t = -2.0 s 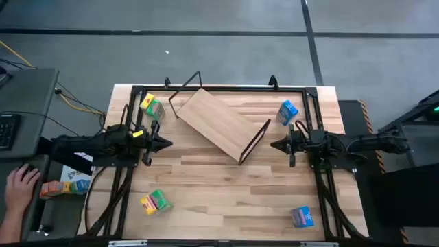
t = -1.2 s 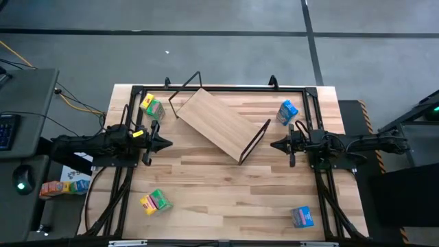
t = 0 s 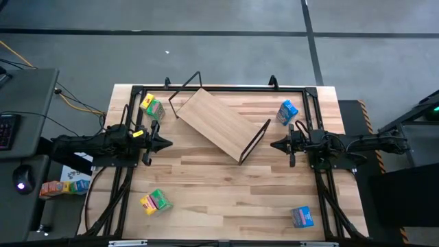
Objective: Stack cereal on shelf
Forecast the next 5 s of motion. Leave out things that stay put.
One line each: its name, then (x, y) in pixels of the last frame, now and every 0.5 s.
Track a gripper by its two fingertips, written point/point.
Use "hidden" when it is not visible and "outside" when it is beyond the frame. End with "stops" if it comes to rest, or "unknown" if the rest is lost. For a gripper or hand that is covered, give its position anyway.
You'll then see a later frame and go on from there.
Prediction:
robot's right gripper: (271, 144)/(271, 144) (271, 144)/(271, 144) (271, 144)/(271, 144) (271, 144)/(271, 144) (271, 144)/(271, 144) (272, 139)/(272, 139) (281, 102)/(283, 100) (282, 101)/(294, 96) (281, 107)/(292, 102) (282, 113)/(292, 107) (286, 113)/(291, 110)

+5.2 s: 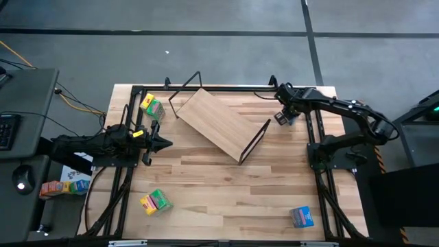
blue cereal box: (288, 113) (267, 96) (253, 113) (249, 119) (249, 121) stops
robot's right gripper: (288, 113)/(291, 111) (265, 95)/(268, 93) (252, 115)/(254, 112) (249, 117)/(251, 114) (250, 119)/(252, 117) (248, 123)/(251, 121) (248, 123)/(250, 121) (247, 124)/(252, 119) (248, 124)/(255, 116) (259, 114)/(266, 106) (272, 128)/(279, 119)

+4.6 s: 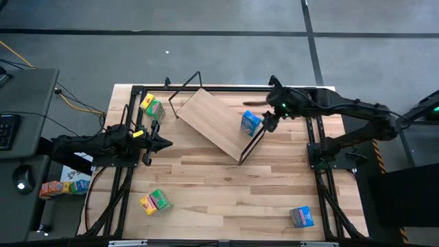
robot's left gripper: (173, 144)/(173, 144) (173, 144)/(173, 144) (172, 144)/(172, 144) (165, 133)/(165, 133) (165, 110)/(165, 110) (164, 106)/(165, 107) (151, 104)/(160, 107) (149, 103)/(159, 106) (151, 105)/(161, 108) (157, 107)/(166, 110) (157, 104)/(166, 108)
robot's right gripper: (263, 115)/(270, 106) (272, 131)/(277, 121) (268, 128)/(271, 116) stops

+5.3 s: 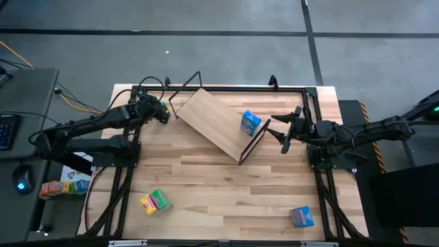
green cereal box: (156, 110) (156, 110) (157, 111) (163, 114) (164, 116) (177, 123) (187, 121) (192, 112) (197, 104) (198, 101) (198, 99)
robot's left gripper: (150, 104)/(160, 108) (153, 107)/(162, 110) (156, 109)/(165, 113) (156, 111)/(164, 114) (158, 116)/(163, 118) (167, 126)/(170, 128) (191, 117)/(193, 121) (203, 112)/(203, 117) (198, 101)/(197, 106) (198, 98)/(198, 104) (196, 94)/(197, 104)

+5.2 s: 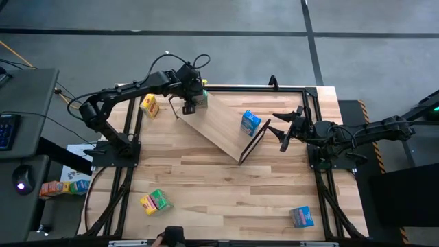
robot's left gripper: (196, 92)/(197, 102) (198, 88)/(201, 97) (204, 77)/(204, 78) (201, 85)/(201, 85) (206, 86)/(206, 86) (206, 89)/(206, 89) (207, 91)/(207, 91) (208, 91)/(208, 91) (195, 106)/(195, 106) (197, 112)/(197, 112) (194, 113)/(194, 113)

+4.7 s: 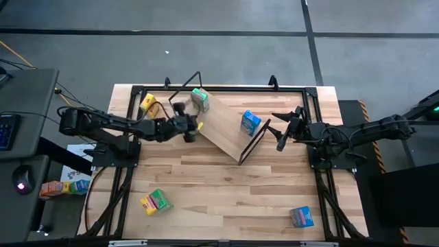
robot's left gripper: (196, 116)/(196, 116) (196, 109)/(196, 109) (195, 108)/(195, 108) (197, 109)/(197, 109) (197, 107)/(197, 107) (201, 108)/(201, 108) (199, 107)/(199, 107) (197, 103)/(197, 103) (201, 105)/(201, 105) (200, 103)/(200, 103) (200, 101)/(200, 101)

